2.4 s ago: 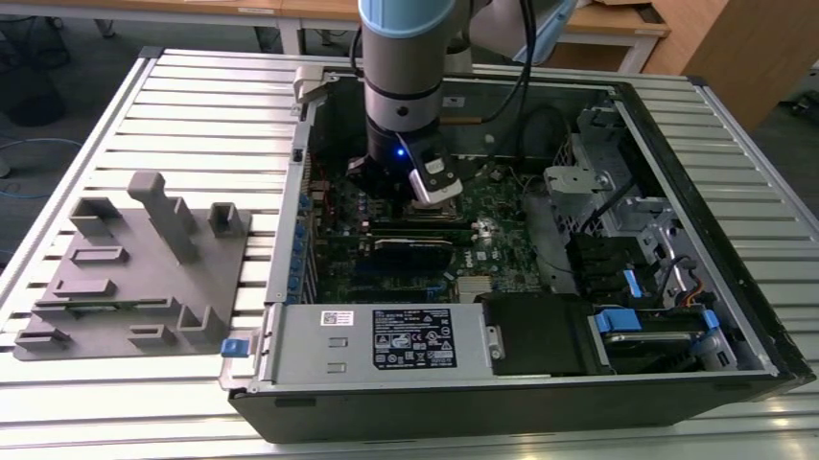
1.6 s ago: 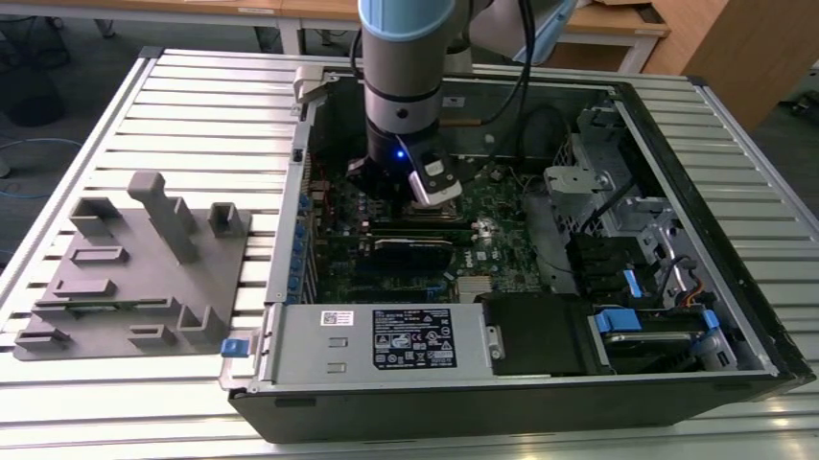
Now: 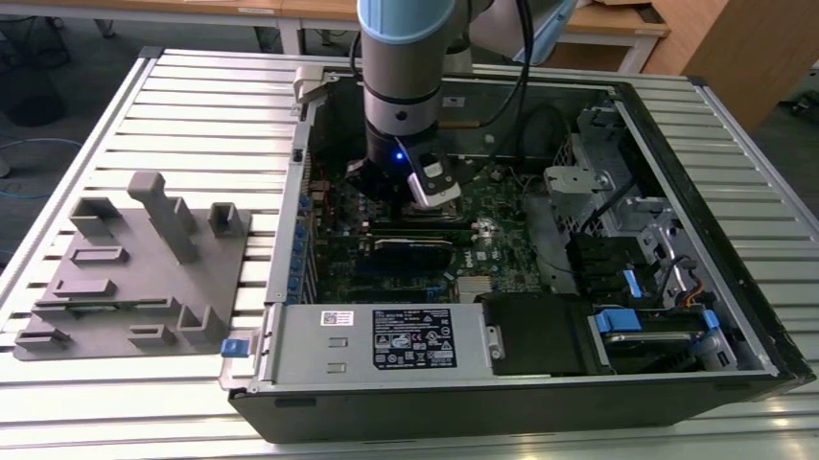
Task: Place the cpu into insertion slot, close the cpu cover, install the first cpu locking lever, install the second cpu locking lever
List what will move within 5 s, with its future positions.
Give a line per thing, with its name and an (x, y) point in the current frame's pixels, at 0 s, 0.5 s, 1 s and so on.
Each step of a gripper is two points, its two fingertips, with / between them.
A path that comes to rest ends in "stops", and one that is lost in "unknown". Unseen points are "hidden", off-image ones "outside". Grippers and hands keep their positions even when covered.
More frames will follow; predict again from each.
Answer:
gripper: (398, 222)/(398, 222) (398, 222)/(398, 222) (398, 222)/(398, 222) (399, 220)/(398, 220) (399, 216)/(398, 216) (402, 216)/(401, 216) (416, 216)/(416, 216) (424, 213)/(424, 213) (424, 205)/(424, 205) stops

